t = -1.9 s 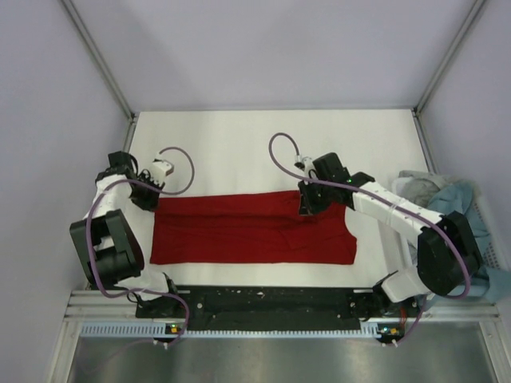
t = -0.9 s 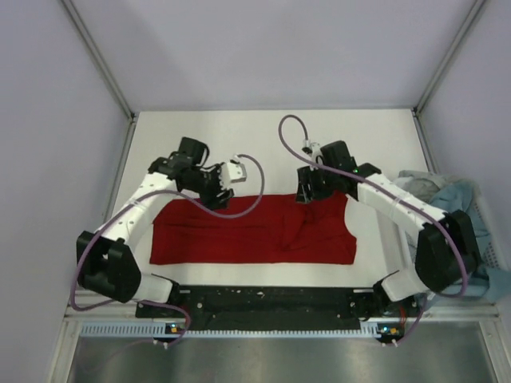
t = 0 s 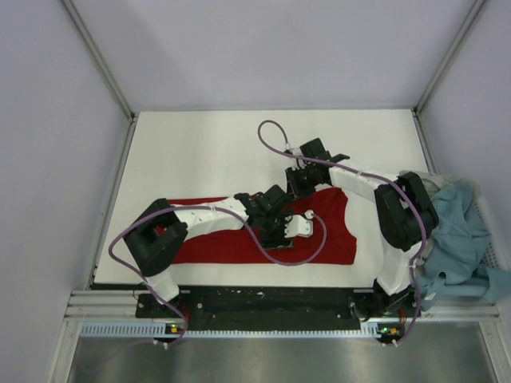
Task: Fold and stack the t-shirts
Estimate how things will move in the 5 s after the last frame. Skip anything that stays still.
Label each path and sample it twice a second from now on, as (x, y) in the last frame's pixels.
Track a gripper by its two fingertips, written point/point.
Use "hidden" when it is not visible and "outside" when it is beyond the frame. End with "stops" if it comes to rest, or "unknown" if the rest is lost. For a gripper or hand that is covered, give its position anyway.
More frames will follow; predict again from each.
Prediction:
robot's left gripper: (278, 233)/(277, 250) (278, 239)/(277, 257) (285, 249)/(280, 266) (283, 249)/(281, 258) (288, 252)/(285, 262) (286, 249)/(285, 254) stops
robot's right gripper: (286, 201)/(288, 201) (301, 209)/(302, 209) (316, 238)/(317, 238) (323, 242)/(324, 242) (325, 243)/(325, 243) (332, 242)/(332, 242) (332, 243)/(332, 243) (338, 216)/(346, 219) (332, 197)/(339, 200) (335, 188)/(335, 188) (333, 181)/(337, 182)

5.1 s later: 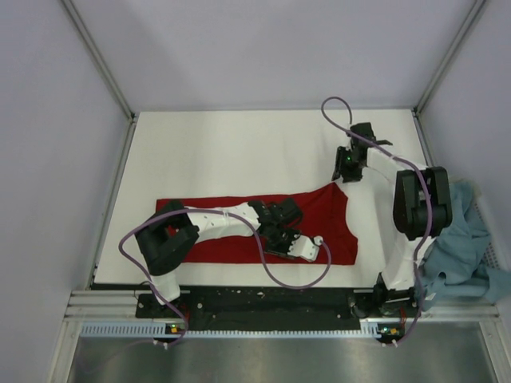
red t-shirt: (256, 227) (256, 227) (256, 227) (256, 227) (256, 227) (256, 227) (258, 225) (258, 225) (258, 225) (258, 223) (259, 207)
robot's left gripper: (284, 249)/(281, 256) (288, 243)/(284, 254) (284, 250)/(281, 258) (278, 248)/(278, 250) (277, 251)/(277, 252) (276, 252)/(276, 252) (276, 251)/(276, 251) (284, 229)/(280, 242) (227, 195)/(229, 200) (181, 200)/(182, 201) (183, 208)/(184, 209)
robot's right gripper: (334, 179)/(343, 181) (344, 212)/(350, 214) (331, 247)/(337, 250) (341, 249)/(342, 249) (331, 197)/(340, 199) (329, 200)/(332, 200) (332, 193)/(333, 194) (335, 188)/(344, 189) (343, 231)/(344, 231) (345, 245)/(346, 245) (343, 189)/(343, 189)

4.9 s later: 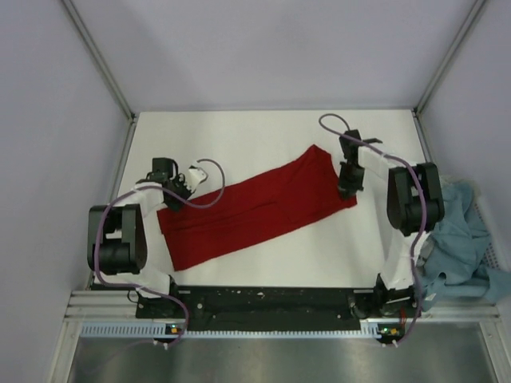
red t-shirt: (257, 209) (268, 195) (272, 198) (272, 198) (272, 198) (278, 199) (281, 200) (283, 200) stops
robot's left gripper: (182, 205)/(183, 206) (216, 235)/(216, 237) (200, 228)/(202, 235) (206, 218)/(209, 231) (212, 237)/(210, 251) (228, 261)/(221, 275) (246, 254)/(245, 256) (264, 264)/(263, 266) (263, 263)/(259, 269) (237, 262)/(229, 274) (231, 266)/(226, 272)
robot's right gripper: (345, 198)/(345, 198) (326, 142)/(326, 142) (318, 132)/(329, 130) (269, 269)/(266, 242) (267, 281)/(261, 268) (283, 276)/(283, 275) (291, 277)/(291, 276) (294, 280)/(294, 280) (297, 283)/(291, 276) (304, 289)/(297, 280) (297, 286)/(296, 285)

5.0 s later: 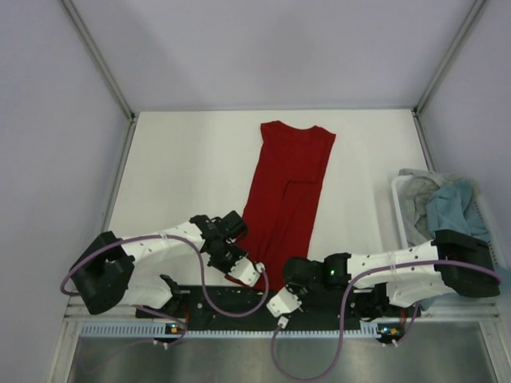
red t-shirt: (284, 203) (287, 190) (288, 180) (289, 179) (290, 176) (290, 176) (290, 176) (290, 176) (289, 188) (283, 203) (279, 204)
robot's left gripper: (231, 266)/(227, 271) (243, 238)/(243, 238) (253, 196)/(253, 196) (256, 187)/(256, 187) (254, 180)/(254, 180) (241, 160)/(245, 163) (251, 207)/(250, 219) (252, 216)/(250, 225) (247, 223)/(247, 223) (237, 224)/(237, 224) (243, 183)/(243, 183)
robot's right gripper: (297, 286)/(296, 285) (299, 264)/(299, 263) (309, 205)/(309, 205) (314, 197)/(315, 196) (316, 191)/(317, 190) (324, 174)/(331, 168) (301, 230)/(303, 214) (309, 234)/(310, 230) (308, 238)/(308, 238) (308, 244)/(308, 243) (321, 197)/(322, 196)

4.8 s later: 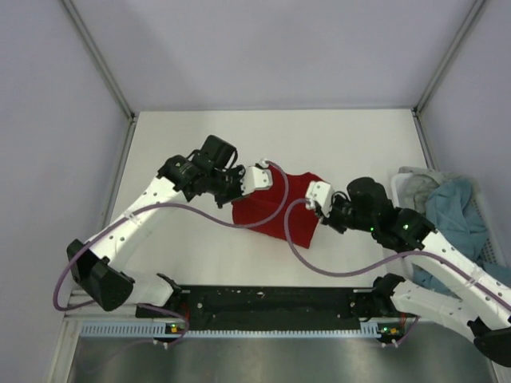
red t-shirt: (278, 206) (282, 200) (284, 195) (286, 191) (287, 190) (287, 190) (287, 190) (260, 199) (197, 213) (171, 211) (149, 211)
robot's left gripper: (239, 198)/(239, 198) (254, 162)/(254, 162) (262, 153)/(262, 153) (264, 153)/(264, 153) (247, 135)/(255, 144) (252, 159)/(267, 165) (263, 177)/(264, 177) (233, 191)/(233, 191) (167, 204)/(167, 204) (143, 199)/(143, 199) (115, 208)/(115, 208)
robot's right gripper: (318, 214)/(318, 213) (326, 186)/(326, 185) (328, 178)/(328, 177) (327, 176)/(327, 176) (332, 169)/(343, 167) (322, 190)/(343, 192) (320, 194)/(339, 197) (324, 192)/(344, 195) (326, 193)/(347, 195) (330, 193)/(352, 193) (333, 193)/(355, 192)

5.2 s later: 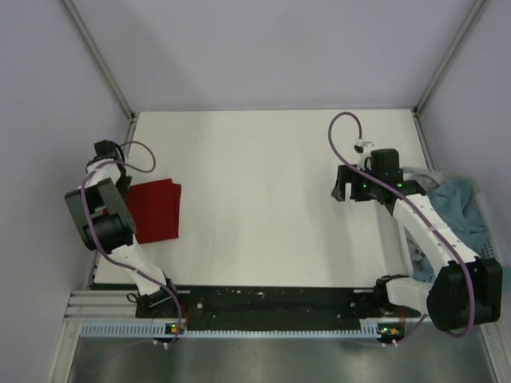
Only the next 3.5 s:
robot's left gripper: (100, 204)/(115, 207) (132, 180)/(143, 184) (172, 219)/(175, 221) (168, 229)/(171, 231) (175, 194)/(195, 210) (201, 198)/(222, 213) (186, 184)/(212, 192) (185, 183)/(211, 191)
robot's right gripper: (333, 194)/(356, 192) (333, 194)/(356, 192) (334, 195)/(357, 193) (334, 195)/(357, 193) (333, 195)/(359, 192) (335, 199)/(360, 196) (343, 196)/(370, 193) (343, 189)/(370, 186)

